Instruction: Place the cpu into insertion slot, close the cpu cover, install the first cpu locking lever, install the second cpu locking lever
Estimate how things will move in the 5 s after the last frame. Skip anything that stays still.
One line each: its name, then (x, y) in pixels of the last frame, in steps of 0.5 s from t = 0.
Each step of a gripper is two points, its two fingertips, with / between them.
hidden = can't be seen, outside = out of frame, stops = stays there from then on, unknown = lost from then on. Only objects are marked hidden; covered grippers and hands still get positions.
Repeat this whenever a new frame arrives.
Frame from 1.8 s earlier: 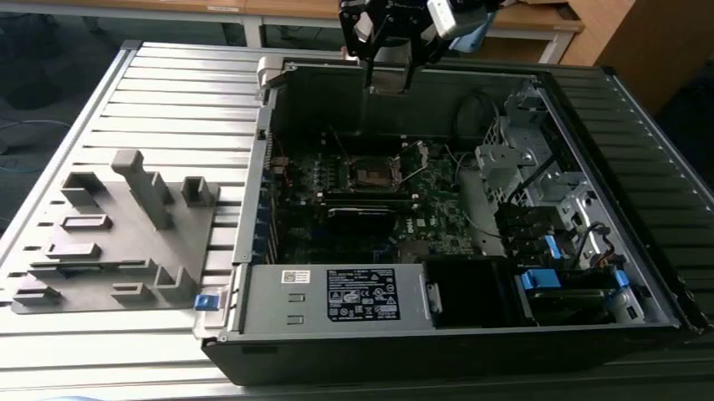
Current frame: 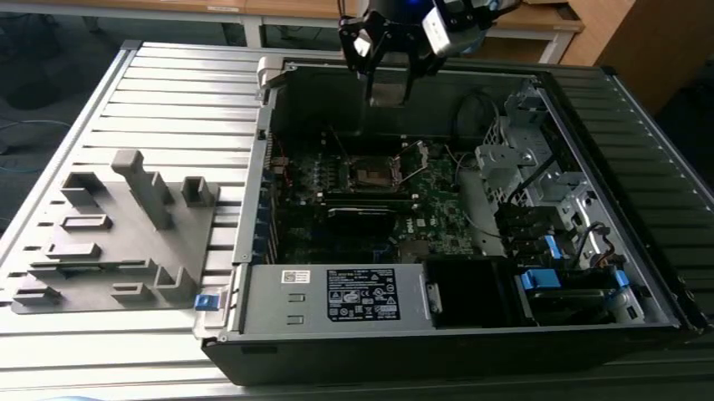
square silver CPU: (387, 95) (386, 98) (385, 101) (385, 104) (384, 107) (383, 109) (382, 113) (381, 118) (381, 122) (380, 126) (379, 129)
gripper: (401, 97)/(371, 97) (402, 99)/(372, 99) (401, 102)/(371, 102) (399, 105)/(370, 105) (397, 109)/(368, 109) (397, 110)/(368, 111) (396, 114)/(368, 115) (396, 118)/(367, 119) (395, 121)/(367, 122) (394, 126)/(366, 126) (394, 127)/(366, 128)

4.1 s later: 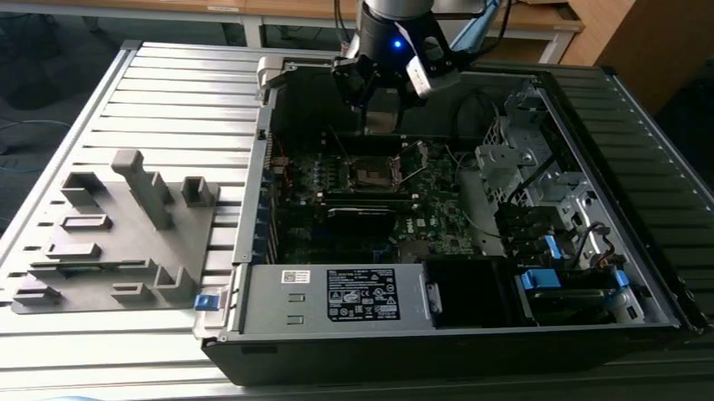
square silver CPU: (380, 123) (380, 126) (379, 130) (378, 131) (378, 131) (378, 134) (377, 138) (376, 143) stops
gripper: (395, 122)/(367, 123) (394, 126)/(366, 127) (393, 128)/(366, 129) (393, 130)/(365, 131) (393, 130)/(365, 131) (392, 132)/(365, 133) (392, 136)/(364, 137) (391, 139)/(364, 140) stops

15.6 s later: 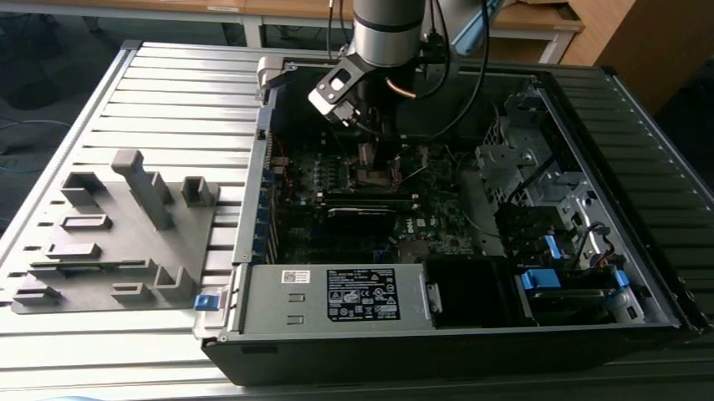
square silver CPU: (374, 154) (372, 156) (371, 158) (370, 160) (369, 162) (369, 162) (369, 162) stops

